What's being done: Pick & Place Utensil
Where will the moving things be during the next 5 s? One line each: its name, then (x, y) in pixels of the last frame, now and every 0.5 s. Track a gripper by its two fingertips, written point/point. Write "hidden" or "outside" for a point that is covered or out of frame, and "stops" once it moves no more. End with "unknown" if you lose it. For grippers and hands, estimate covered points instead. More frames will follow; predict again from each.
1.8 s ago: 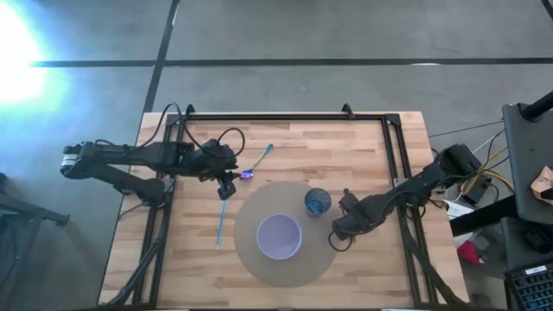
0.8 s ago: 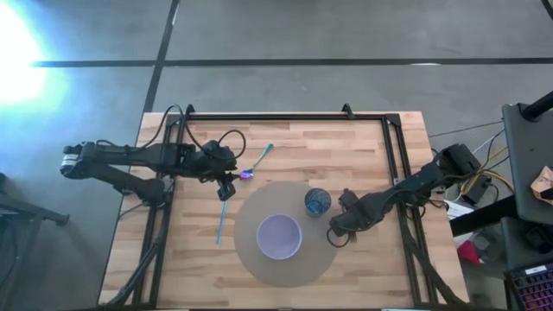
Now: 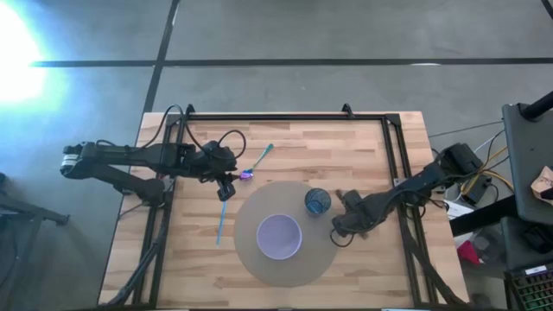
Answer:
dark metal fork: (352, 214) (356, 207) (359, 198) (351, 181) (332, 178) (315, 180) (297, 182) (294, 177) (287, 173) (284, 169) (280, 166)
robot's left gripper: (237, 169)/(239, 175) (238, 168)/(240, 175) (244, 166)/(246, 172) (252, 164)/(254, 171) (259, 166)/(261, 172) (264, 160)/(266, 167) (273, 167)/(273, 175) (274, 168)/(274, 176) (274, 164)/(274, 172) (272, 153)/(273, 160) (272, 153)/(272, 156)
robot's right gripper: (353, 216)/(353, 216) (358, 212)/(358, 212) (360, 202)/(360, 201) (352, 186)/(352, 186) (333, 181)/(333, 181) (312, 185)/(312, 185) (300, 183)/(300, 183) (296, 177)/(296, 176) (288, 171)/(288, 171) (285, 170)/(285, 170) (284, 168)/(285, 167)

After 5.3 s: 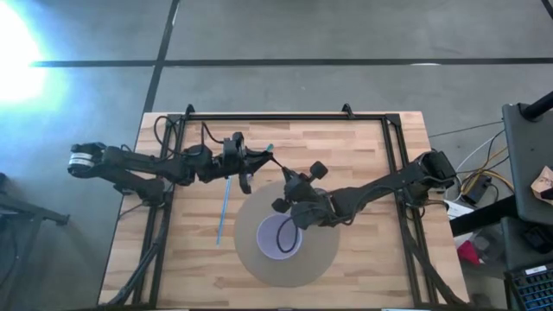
dark metal fork: (278, 164) (278, 165) (277, 167) (273, 177) (271, 194) (270, 206) (271, 213) stops
robot's left gripper: (272, 154)/(272, 154) (272, 155)/(272, 155) (269, 154)/(269, 154) (267, 161)/(267, 161) (267, 175)/(267, 175) (268, 189)/(268, 189) (271, 197)/(271, 197) stops
robot's right gripper: (284, 168)/(285, 167) (283, 169)/(286, 166) (288, 169)/(295, 159) (310, 167)/(315, 157) (324, 161)/(329, 152) (327, 161)/(332, 152) stops

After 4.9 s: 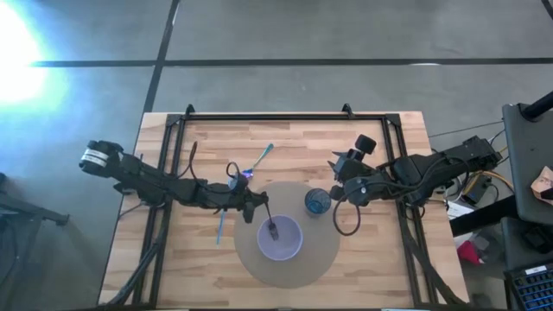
robot's left gripper: (268, 199)/(268, 199) (267, 199)/(267, 200) (267, 199)/(268, 201) (266, 200)/(268, 205) (263, 199)/(266, 206) (254, 194)/(256, 200) (241, 187)/(243, 194) (226, 168)/(230, 175) (217, 183)/(223, 189) (220, 200)/(227, 205) (221, 207)/(228, 212)
robot's right gripper: (329, 161)/(333, 153) (329, 160)/(333, 153) (329, 160)/(333, 153) (329, 160)/(333, 153) (329, 160)/(333, 154) (329, 160)/(333, 153) (329, 161)/(334, 152) (339, 153)/(345, 143) (347, 148)/(354, 139) stops

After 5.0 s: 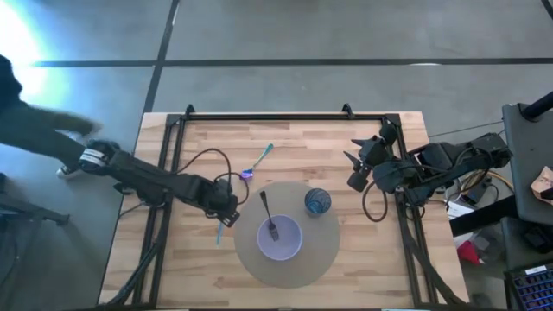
blue straw: (224, 209) (224, 209) (224, 209) (224, 210) (223, 209) (221, 206) (220, 190) (233, 172) (251, 171) (263, 176) (279, 182)
robot's left gripper: (221, 207)/(228, 212) (220, 208)/(227, 213) (220, 208)/(227, 213) (222, 212)/(224, 214) (220, 213)/(220, 213) (219, 211)/(219, 211) (220, 191)/(220, 191) (238, 175)/(238, 175) (254, 171)/(254, 171) (262, 180)/(262, 180) (279, 184)/(279, 184)
robot's right gripper: (345, 151)/(351, 141) (345, 151)/(351, 141) (345, 151)/(351, 141) (345, 151)/(351, 141) (345, 152)/(351, 142) (343, 156)/(349, 146) (342, 164)/(347, 153) (341, 170)/(345, 159) (339, 174)/(343, 164) (325, 184)/(327, 172) (314, 186)/(315, 174)

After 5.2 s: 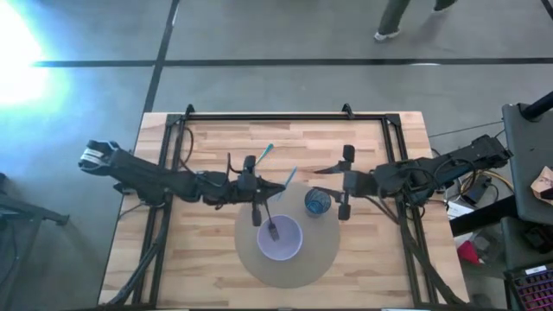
blue straw: (287, 184) (290, 185) (294, 186) (294, 186) (293, 186) (293, 186) (302, 176) (334, 167) (337, 164) (338, 165) (331, 175)
robot's left gripper: (285, 187)/(285, 187) (291, 189)/(291, 189) (292, 189)/(292, 189) (292, 189)/(292, 189) (291, 189)/(291, 189) (291, 189)/(291, 190) (287, 181)/(289, 193) (270, 169)/(273, 181) (260, 165)/(264, 176) stops
robot's right gripper: (312, 186)/(314, 173) (307, 190)/(308, 176) (296, 187)/(298, 173) (297, 182)/(298, 175) (297, 176)/(297, 176) (298, 175)/(298, 175) (306, 170)/(306, 170) (339, 157)/(339, 157) (351, 139)/(351, 139) (343, 147)/(343, 147) (336, 153)/(336, 153)

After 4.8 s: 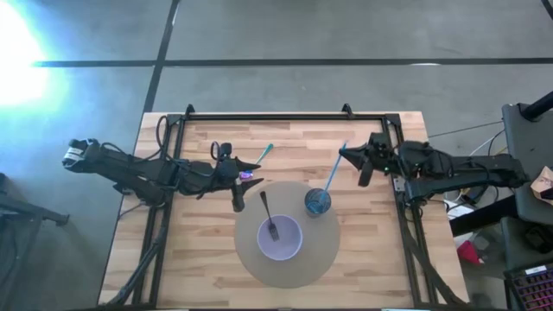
blue straw: (333, 173) (329, 177) (325, 181) (323, 186) (323, 185) stops
robot's left gripper: (260, 166)/(263, 177) (259, 166)/(263, 177) (253, 155)/(258, 165) (247, 145)/(253, 154) (241, 140)/(247, 148) (238, 139)/(245, 148) (238, 139)/(244, 147) (238, 139)/(245, 147) (238, 138)/(245, 145) (241, 138)/(247, 144) (245, 144)/(251, 149)
robot's right gripper: (339, 151)/(339, 151) (333, 158)/(333, 158) (325, 165)/(325, 165) (323, 168)/(323, 168) (322, 170)/(323, 167) (324, 171)/(326, 163) (329, 176)/(331, 168) (331, 183)/(333, 176) (333, 194)/(334, 188) (337, 205)/(336, 198) (342, 200)/(339, 192)

